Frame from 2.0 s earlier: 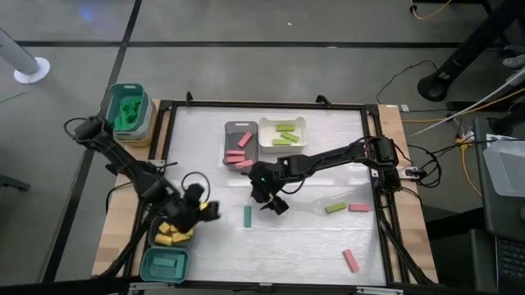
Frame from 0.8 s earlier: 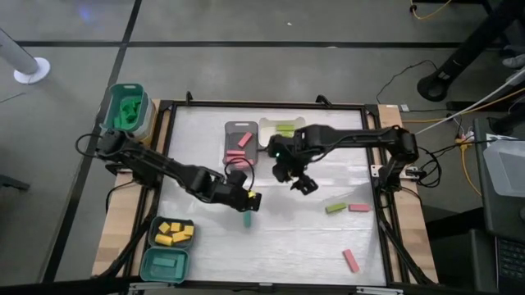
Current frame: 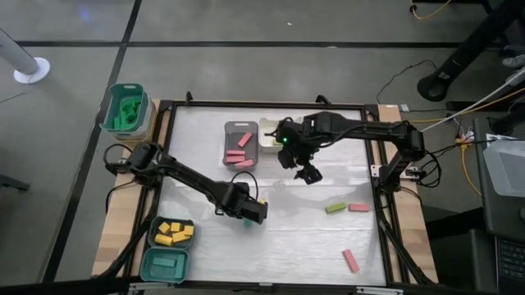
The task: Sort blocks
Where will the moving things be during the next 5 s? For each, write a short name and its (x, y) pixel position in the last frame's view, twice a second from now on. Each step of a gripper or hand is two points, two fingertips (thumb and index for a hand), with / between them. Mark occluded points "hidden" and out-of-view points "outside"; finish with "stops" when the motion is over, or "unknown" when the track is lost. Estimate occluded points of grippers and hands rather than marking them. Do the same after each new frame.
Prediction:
teal block: (247, 216) (247, 216) (247, 216) (247, 216) (229, 229) (204, 246) (177, 264) (180, 266) stops
robot's left gripper: (245, 212)/(251, 212) (244, 214)/(250, 214) (244, 213)/(250, 214) (246, 214)/(248, 214) (245, 218)/(247, 219) (210, 248)/(212, 249) (166, 264)/(167, 268) (162, 245)/(162, 254) (179, 215)/(180, 224) (183, 211)/(184, 219) (190, 204)/(192, 212)
robot's right gripper: (296, 179)/(288, 166) (295, 182)/(287, 169) (296, 182)/(287, 169) (297, 182)/(288, 169) (300, 183)/(291, 170) (303, 183)/(298, 170) (300, 182)/(299, 168) (301, 191)/(306, 177) (321, 204)/(327, 188) (336, 208)/(337, 199) (338, 208)/(338, 199)

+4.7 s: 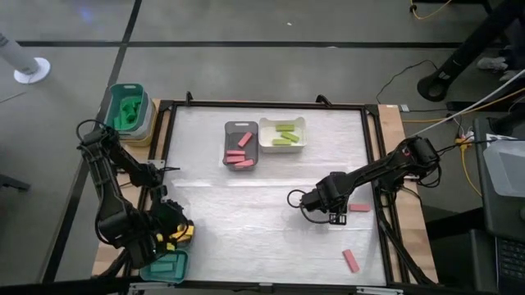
lime green block: hidden hidden hidden (336, 207) hidden hidden hidden (272, 123) (267, 134) stops
yellow broom: hidden hidden hidden hidden hidden hidden hidden (41, 21) (100, 17) (119, 40) (170, 50)
black long-handled dustpan: hidden hidden hidden hidden hidden hidden hidden (39, 2) (92, 2) (146, 7) (206, 14)
robot's left gripper: (184, 210)/(186, 218) (194, 200)/(197, 208) (199, 197)/(202, 205) (200, 199)/(203, 207) (204, 197)/(207, 205) (202, 189)/(204, 197) (194, 166)/(196, 175) (209, 169)/(209, 177) (207, 167)/(207, 174) stops
robot's right gripper: (340, 206)/(340, 197) (337, 210)/(337, 202) (330, 211)/(331, 199) (334, 214)/(334, 200) (332, 210)/(332, 205) (304, 205)/(305, 200) (263, 154)/(264, 149) (271, 124)/(274, 119) (278, 132)/(285, 124) (312, 170)/(318, 162) (351, 204)/(355, 195)

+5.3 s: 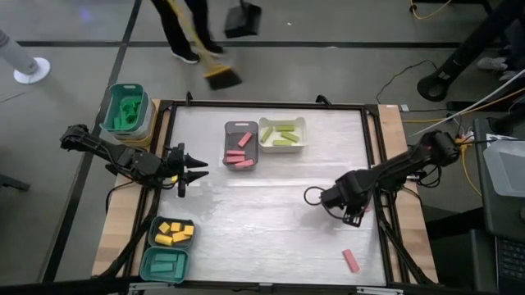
pink block: (358, 207) (358, 207) (363, 211) (367, 213) (366, 215) (322, 191) (278, 167) (241, 147) (232, 141) stops
yellow broom: (205, 54) (257, 58) (309, 56) (381, 70) (394, 80) (380, 74) (366, 69) (352, 64) (343, 64) stops
black long-handled dustpan: (243, 19) (284, 41) (322, 65) (340, 75) stops
gloved hand on the left: outside outside (287, 5)/(283, 9) (372, 52)/(369, 58) (393, 75)/(390, 80) (375, 59)/(371, 64) (357, 44)/(353, 49) (342, 33)/(338, 38) (336, 41)/(331, 45) (333, 41)/(329, 46) (332, 46)/(328, 51)
gloved hand on the right: outside outside outside (357, 7)/(361, 10) (370, 12)/(373, 15) (369, 12)/(372, 15) (367, 12)/(371, 15) (366, 12)/(370, 16) stops
robot's right gripper: (358, 212)/(361, 203) (359, 214)/(361, 205) (355, 213)/(357, 204) (363, 213)/(366, 205) (361, 216)/(362, 211) (294, 204)/(297, 200) (259, 142)/(262, 140) (236, 143)/(240, 140) (227, 156)/(229, 149) (260, 191)/(262, 183) (309, 227)/(315, 219)

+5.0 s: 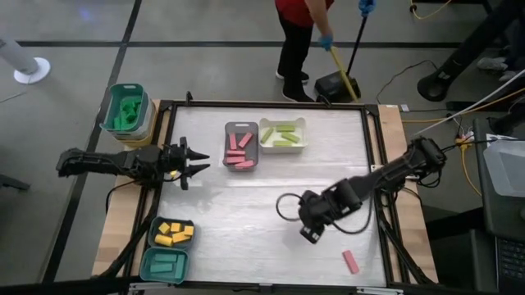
pink block: (350, 261) (350, 261) (350, 261) (350, 261) (350, 261) (352, 264) (296, 243) (259, 180) (258, 153) (243, 157) (235, 160)
yellow broom: (340, 64) (336, 61) (335, 58) (337, 57) (337, 57) (331, 64) (326, 61) (323, 59) (301, 57) (286, 57) (274, 58)
gloved hand on the left: (332, 46)/(328, 51) (318, 24)/(314, 29) (322, 26)/(318, 31) (332, 38)/(328, 43) (335, 40)/(331, 45) (331, 56)/(326, 61) (321, 32)/(317, 38) (313, 23)/(309, 29) (295, 11)/(290, 17) (288, 47)/(283, 52) (281, 71)/(277, 76)
gloved hand on the right: (362, 12)/(366, 16) (361, 13)/(365, 16) (357, 12)/(362, 16) (357, 14)/(362, 18) (358, 17)/(362, 20) (358, 16)/(362, 19) (359, 17)/(363, 21) (357, 16)/(361, 20) (363, 16)/(367, 20) (344, 67)/(348, 72) (332, 97)/(336, 102)
robot's right gripper: (309, 227)/(315, 219) (325, 244)/(332, 238) (343, 253)/(356, 245) (343, 266)/(356, 259) (344, 260)/(356, 253) (346, 259)/(350, 257) (296, 236)/(299, 235) (259, 178)/(261, 176) (258, 148)/(260, 146) (235, 139)/(238, 136) (237, 146)/(244, 138)

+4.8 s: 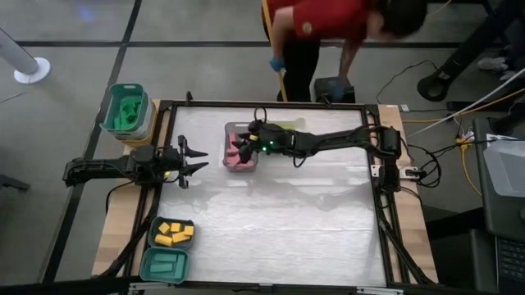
yellow broom: (276, 57) (269, 59) (271, 56) (270, 56) (269, 56) (267, 56) (274, 56) (277, 56) (281, 54) (288, 59) (292, 62)
gloved hand on the left: (283, 68)/(279, 73) (278, 76)/(274, 81) (286, 79)/(282, 83) (291, 85)/(287, 90) (297, 92)/(293, 96) (302, 98)/(298, 103) (294, 84)/(290, 89) (304, 97)/(299, 102) (294, 70)/(290, 75) (284, 34)/(281, 42) (290, 34)/(287, 44)
gloved hand on the right: (332, 97)/(336, 102) outside outside outside outside outside outside outside outside (327, 39)/(331, 45) (353, 25)/(357, 29)
bare hand: outside outside outside outside outside outside outside outside (38, 135)/(42, 139) (89, 22)/(93, 28) outside
robot's right gripper: (233, 141)/(239, 135) (260, 139)/(267, 129) (315, 148)/(322, 136) (308, 190)/(306, 178) (316, 181)/(315, 169) (323, 185)/(322, 173) (327, 178)/(326, 165) stops

